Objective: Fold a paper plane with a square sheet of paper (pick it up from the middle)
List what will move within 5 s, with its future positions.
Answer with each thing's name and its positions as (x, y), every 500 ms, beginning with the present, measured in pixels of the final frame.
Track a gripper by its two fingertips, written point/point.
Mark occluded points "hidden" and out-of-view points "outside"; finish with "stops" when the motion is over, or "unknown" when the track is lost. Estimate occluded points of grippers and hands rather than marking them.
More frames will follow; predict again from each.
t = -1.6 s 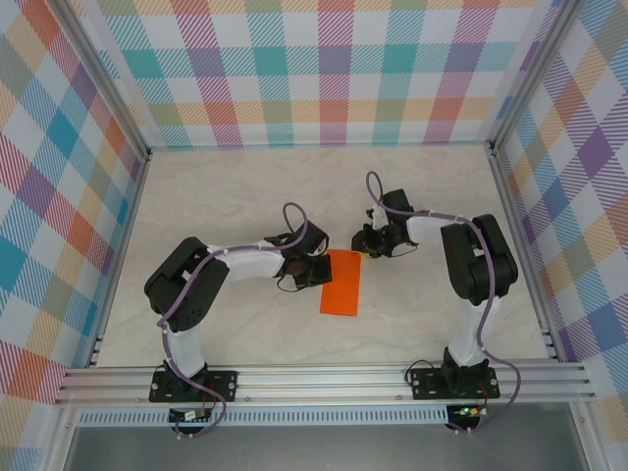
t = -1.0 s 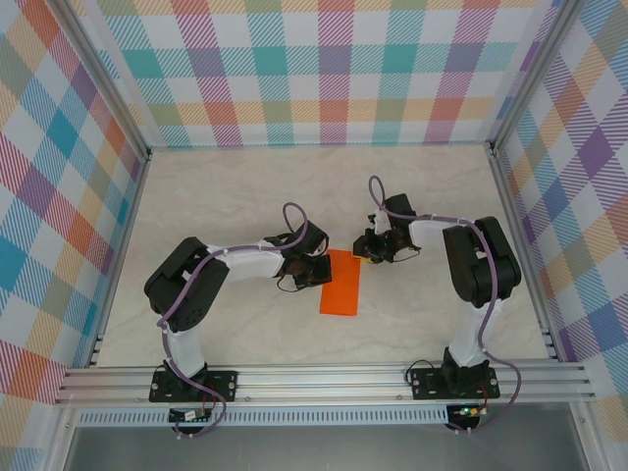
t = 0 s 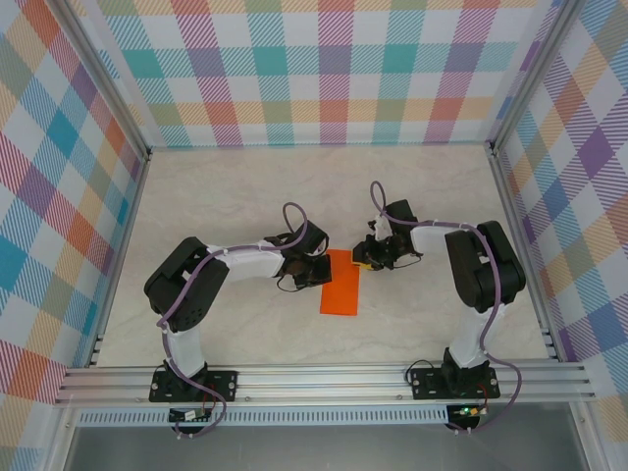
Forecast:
robot's right gripper: (351, 262)/(355, 264) (349, 280)/(353, 282) (348, 283)/(353, 285) (348, 301)/(353, 302) (348, 312)/(353, 313) (350, 301)/(356, 302) (345, 256)/(350, 258) (346, 257)/(351, 260) (347, 250)/(352, 253) (348, 250)/(353, 252) (351, 247)/(358, 251)

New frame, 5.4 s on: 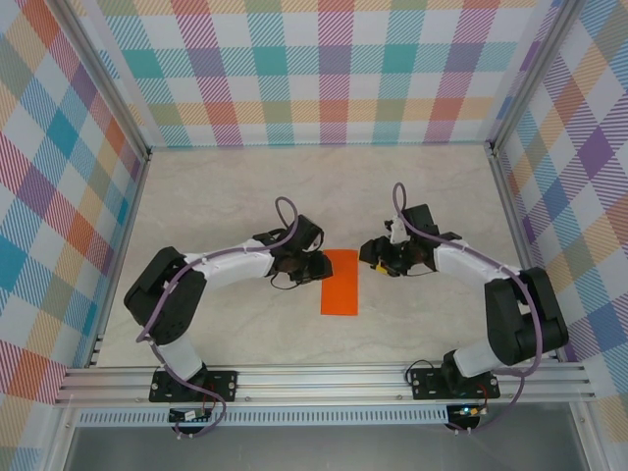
robot's left gripper: (321, 277)/(329, 275) (308, 287)/(323, 282) (313, 286)/(328, 279) (313, 289)/(328, 282) (314, 295)/(328, 288) (315, 297)/(328, 291) (319, 297)/(330, 293) stops
robot's right gripper: (358, 259)/(370, 266) (354, 277)/(363, 282) (348, 293)/(355, 296) stops

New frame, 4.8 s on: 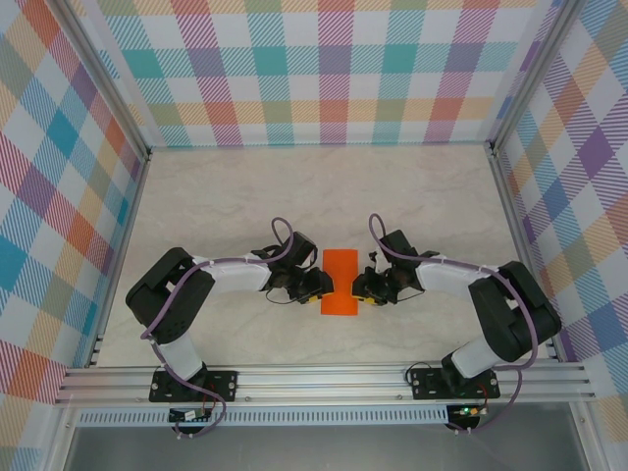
robot's left gripper: (322, 297)/(332, 293) (323, 297)/(333, 293) (323, 297)/(334, 293) (323, 297)/(334, 293) (321, 297)/(335, 291) (323, 297)/(338, 292) (326, 298)/(340, 293) (328, 291)/(342, 286) (305, 284)/(320, 279) (277, 284)/(293, 278) (259, 290)/(273, 282)
robot's right gripper: (352, 295)/(359, 299) (350, 297)/(357, 300) (352, 299)/(360, 302) (350, 299)/(357, 302) (351, 299)/(357, 303) (351, 299)/(357, 302) (351, 299)/(357, 303) (350, 299)/(357, 303) (351, 283)/(365, 287) (340, 277)/(352, 264) (342, 320)/(345, 301)

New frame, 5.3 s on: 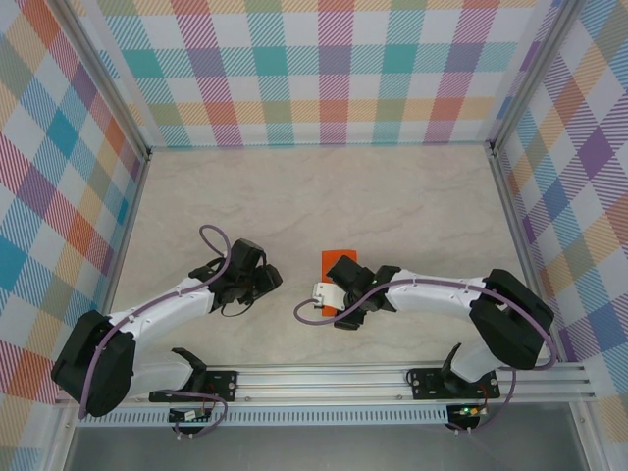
robot's left gripper: (261, 289)/(276, 280) (261, 291)/(276, 282) (263, 291)/(278, 282) (278, 287)/(292, 277) (302, 278)/(314, 267) (318, 274)/(330, 263) (321, 278)/(333, 265) (328, 277)/(337, 267) (335, 267)/(335, 267) (326, 272)/(326, 272) (325, 274)/(327, 273)
robot's right gripper: (339, 320)/(341, 301) (340, 319)/(342, 302) (340, 310)/(342, 296) (340, 300)/(341, 297) (340, 297)/(340, 297) (343, 294)/(343, 294) (344, 291)/(344, 291) (344, 291)/(344, 291) (339, 290)/(346, 278) (364, 274)/(387, 270) (337, 294)/(358, 289)

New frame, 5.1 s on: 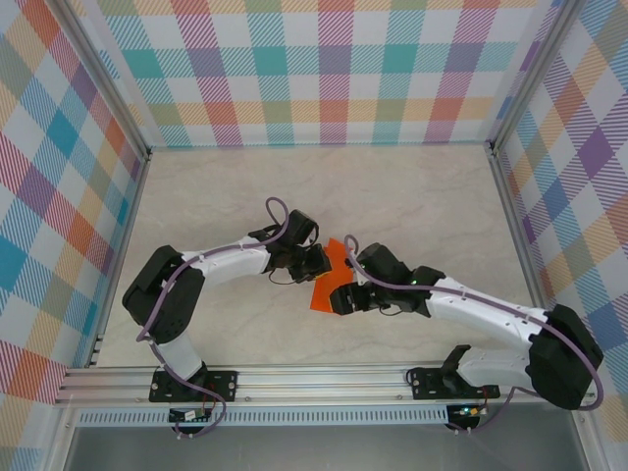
robot's left gripper: (327, 273)/(329, 271) (330, 272)/(334, 270) (331, 271)/(335, 269) (331, 271)/(335, 269) (331, 272)/(335, 269) (331, 272)/(334, 270) (319, 275)/(326, 271) (307, 275)/(317, 270) (308, 278)/(317, 274) (310, 281)/(319, 277) (313, 283)/(321, 279)
robot's right gripper: (333, 303)/(353, 297) (318, 310)/(339, 300) (321, 301)/(335, 294) (314, 305)/(334, 295) (320, 303)/(339, 294) (326, 299)/(335, 295) (328, 297)/(330, 296) (338, 291)/(340, 291) (343, 288)/(344, 288) (345, 286)/(347, 286) (347, 283)/(349, 283)

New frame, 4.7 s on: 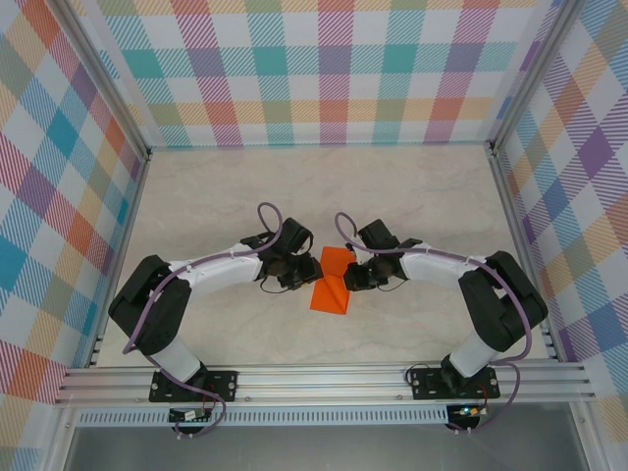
robot's left gripper: (311, 281)/(319, 278) (313, 283)/(321, 280) (314, 283)/(320, 280) (324, 278)/(327, 277) (332, 275)/(334, 274) (333, 276)/(335, 275) (331, 278)/(334, 276) (332, 280)/(335, 278) (329, 285)/(332, 283) stops
robot's right gripper: (347, 285)/(349, 284) (348, 284)/(350, 284) (348, 284)/(350, 284) (348, 285)/(350, 284) (348, 285)/(350, 284) (348, 285)/(350, 284) (348, 285)/(350, 284) (348, 285)/(350, 284) (347, 284)/(350, 284) (344, 275)/(351, 274) (334, 287)/(336, 287)

